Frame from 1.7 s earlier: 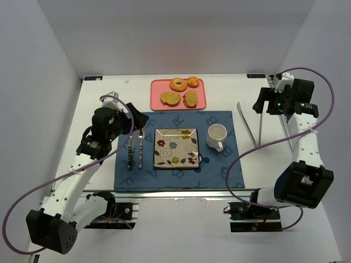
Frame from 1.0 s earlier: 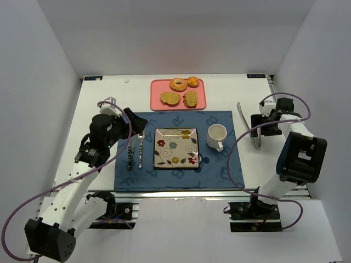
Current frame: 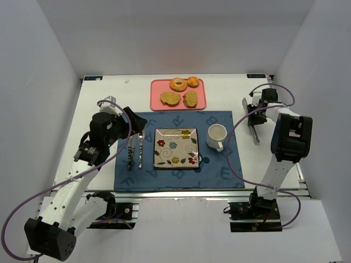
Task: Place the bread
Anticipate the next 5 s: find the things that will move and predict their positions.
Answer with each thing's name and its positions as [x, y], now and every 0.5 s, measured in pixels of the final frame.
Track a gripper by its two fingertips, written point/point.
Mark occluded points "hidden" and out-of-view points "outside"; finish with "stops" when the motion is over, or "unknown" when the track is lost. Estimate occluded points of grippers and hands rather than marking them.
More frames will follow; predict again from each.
metal tongs: [251, 120] [240, 96] [223, 86] [209, 89] [208, 94] [209, 98] [209, 99] [209, 97] [203, 111] [192, 137] [196, 129]
bread slice: [190, 99] [190, 99] [190, 99] [190, 99] [190, 99] [190, 99] [191, 99] [189, 94] [180, 111] [169, 147] [173, 152]
robot's right gripper: [250, 124]/[252, 124] [245, 95]/[252, 93] [219, 88]/[227, 85] [206, 94]/[213, 92] [206, 99]/[212, 97] [208, 103]/[213, 102] [207, 105]/[210, 105] [208, 98]/[210, 98] [202, 110]/[203, 110] [195, 144]/[197, 142] [194, 136]/[197, 132]

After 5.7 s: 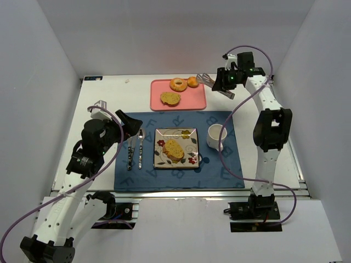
metal tongs: [214, 85] [211, 85] [207, 86] [204, 87] [204, 88] [208, 89] [208, 104] [206, 130] [204, 136] [217, 118] [239, 110]
small round orange bun: [193, 82] [193, 82] [193, 82] [193, 82] [193, 82] [192, 82] [183, 99] [181, 130] [182, 139] stops
robot's right gripper: [212, 90]/[218, 89] [210, 85]/[218, 85] [205, 90]/[213, 90] [203, 91]/[211, 90] [203, 95]/[210, 95] [204, 93]/[208, 93] [210, 103]/[212, 101] [207, 140]/[209, 137] [205, 143]/[210, 136] [204, 132]/[209, 126] [253, 108]/[258, 108]

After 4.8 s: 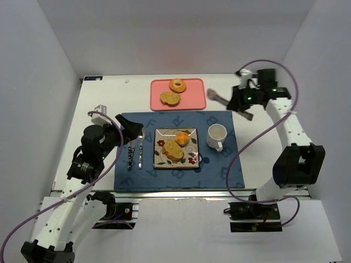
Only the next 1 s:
metal tongs: [229, 104] [256, 119] [255, 127]
robot's right gripper: [227, 108]/[230, 107] [255, 121]/[261, 122] [251, 131]/[266, 131]

